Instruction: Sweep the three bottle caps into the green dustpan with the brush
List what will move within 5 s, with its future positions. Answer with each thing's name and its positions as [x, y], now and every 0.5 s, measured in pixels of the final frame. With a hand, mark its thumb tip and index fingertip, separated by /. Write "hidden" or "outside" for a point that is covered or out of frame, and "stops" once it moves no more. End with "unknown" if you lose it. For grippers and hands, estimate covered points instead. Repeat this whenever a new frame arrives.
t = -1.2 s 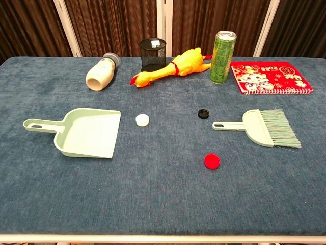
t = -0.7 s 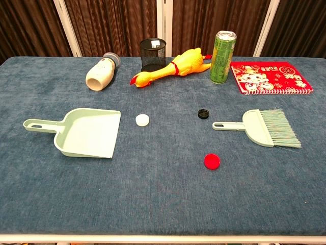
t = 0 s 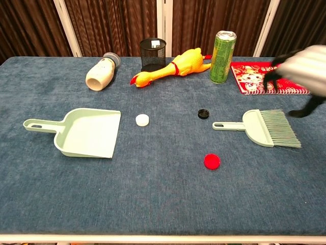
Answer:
green dustpan: [81, 132] [81, 132] [81, 132] [81, 132] [81, 132] [81, 132] [81, 132] [81, 132] [83, 131] [88, 130] [101, 129]
green hand brush: [262, 128] [262, 128] [262, 128] [263, 129] [275, 100] [294, 62] [298, 66] [298, 74] [294, 81] [275, 92] [240, 106]
left robot hand: outside outside outside outside outside [15, 120]/[33, 89] [39, 136]/[48, 113] [48, 134]/[50, 119] [49, 132]/[48, 120] [53, 130]/[52, 117] [67, 127]/[65, 115]
right robot hand: [290, 113]/[266, 90] [246, 132]/[228, 114] [236, 134]/[222, 119] [235, 133]/[224, 122] [246, 97]/[241, 86] [265, 53]/[263, 41] [270, 57]/[262, 43] [271, 64]/[263, 51] [268, 71]/[259, 59] [250, 84]/[239, 72] [215, 100]/[204, 88]

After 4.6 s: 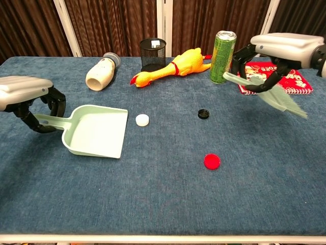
green dustpan: [89, 130] [104, 129] [118, 130] [131, 137] [134, 137] [136, 136] [139, 135] [139, 136] [138, 134] [145, 132] [151, 135]
green hand brush: [271, 94] [232, 108] [195, 120] [182, 122] [207, 134] [189, 135] [160, 128] [141, 121] [178, 117] [161, 125] [153, 112]
white bottle cap: [142, 120] [150, 121] [159, 123] [173, 132] [177, 133] hidden hidden hidden [149, 131] stops
black bottle cap: [203, 114] hidden hidden hidden [182, 125] hidden [180, 122] [182, 125] [182, 125] hidden [159, 138]
red bottle cap: [212, 161] [212, 161] [212, 161] [212, 161] [212, 161] [199, 161] [173, 157] [152, 153] [151, 151] [159, 149] [162, 151]
left robot hand: [55, 129]/[53, 117] [70, 127]/[68, 115] [84, 126]/[84, 114] [97, 130]/[97, 118] [101, 131]/[100, 118] [103, 131]/[101, 118] [107, 129]/[105, 115] [106, 131]/[104, 117] [106, 129]/[103, 115] [112, 126]/[109, 113] [119, 128]/[116, 114]
right robot hand: [246, 87]/[234, 75] [208, 103]/[196, 91] [172, 116]/[161, 103] [161, 113]/[150, 99] [185, 122]/[177, 105] [166, 123]/[159, 106] [138, 115]/[131, 98] [119, 108]/[113, 90] [156, 106]/[147, 90] [137, 114]/[129, 98] [131, 100]/[124, 82]

